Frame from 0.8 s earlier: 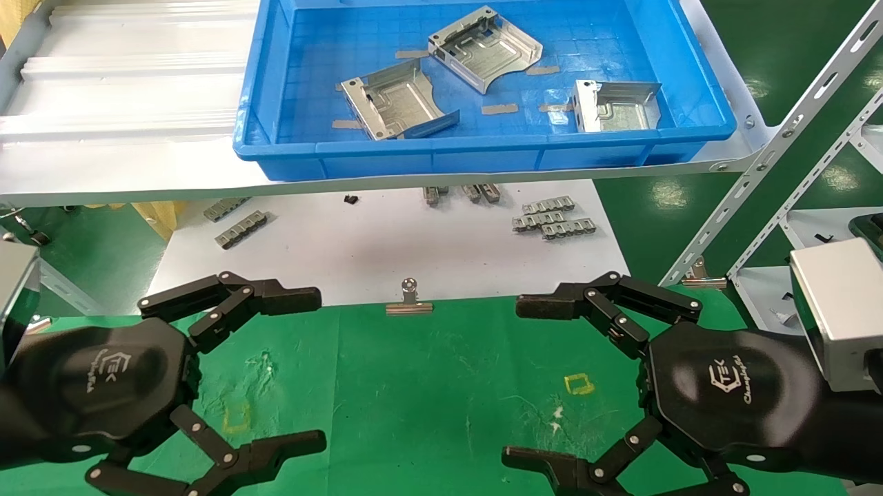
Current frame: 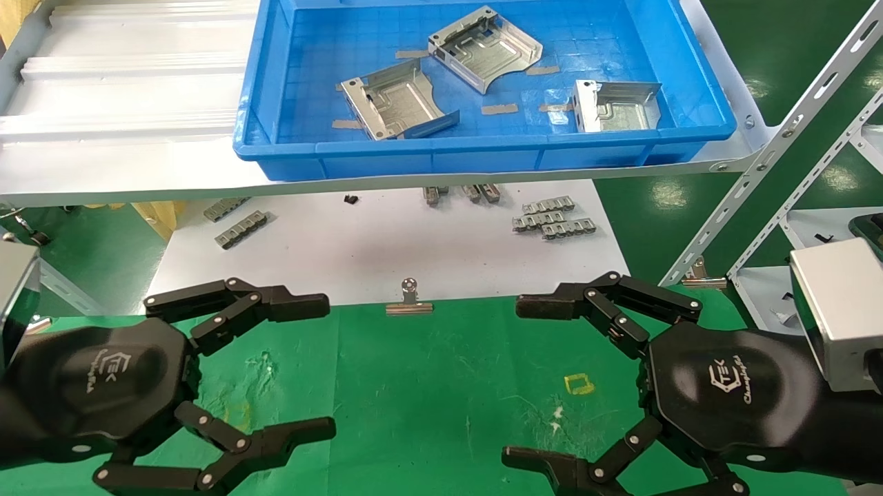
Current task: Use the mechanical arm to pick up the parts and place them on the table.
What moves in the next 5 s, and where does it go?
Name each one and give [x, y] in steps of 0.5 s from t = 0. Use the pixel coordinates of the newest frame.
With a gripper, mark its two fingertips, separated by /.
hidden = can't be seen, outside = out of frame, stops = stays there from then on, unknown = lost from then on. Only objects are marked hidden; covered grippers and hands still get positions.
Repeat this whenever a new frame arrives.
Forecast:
silver sheet-metal bracket: [484, 48] [484, 48] [484, 48] [484, 48] [484, 48] [484, 48] [485, 34] [482, 18] [478, 57] [542, 343] [578, 417]
robot's left gripper: [296, 432]/[296, 328] [308, 407]/[308, 345] [314, 383]/[313, 365] [314, 377]/[314, 371] [314, 377]/[314, 371] [314, 377]/[314, 371] [314, 377]/[314, 371] [314, 377]/[314, 371] [314, 377]/[314, 371] [313, 385]/[313, 363] [307, 411]/[306, 342]
robot's right gripper: [508, 474]/[514, 348] [503, 437]/[513, 320] [463, 161]/[505, 114] [437, 94]/[483, 61] [436, 92]/[479, 64] [438, 86]/[466, 69] [444, 80]/[453, 74] [439, 38]/[441, 36] [448, 133]/[449, 130] [544, 446]/[544, 441] [578, 474]/[578, 471]

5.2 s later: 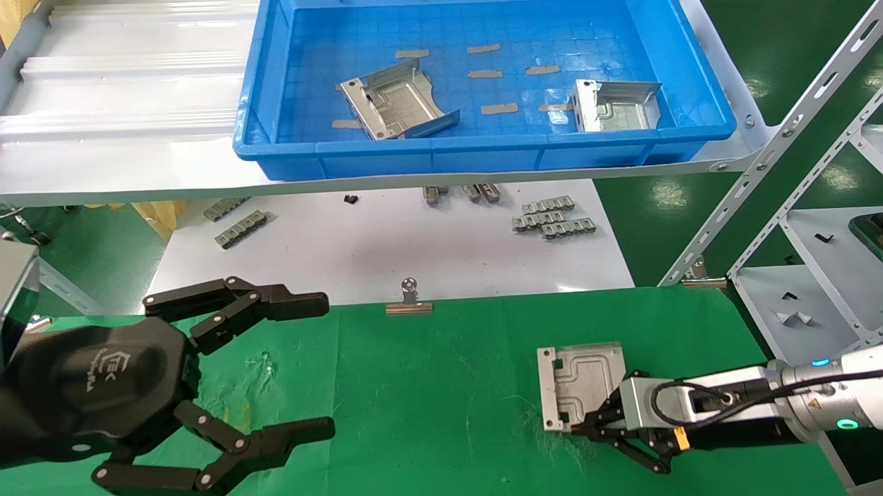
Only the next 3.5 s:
silver sheet-metal bracket: [582, 387] [585, 376] [582, 370] stops
robot's left gripper: [301, 422]/[301, 334] [292, 438]/[293, 325] stops
robot's right gripper: [579, 448]/[579, 444] [585, 434]/[584, 431] [585, 417]/[583, 408] [564, 401]/[560, 369] [562, 407]/[556, 348] [531, 413]/[530, 341] [506, 413]/[512, 333] [500, 423]/[509, 330]

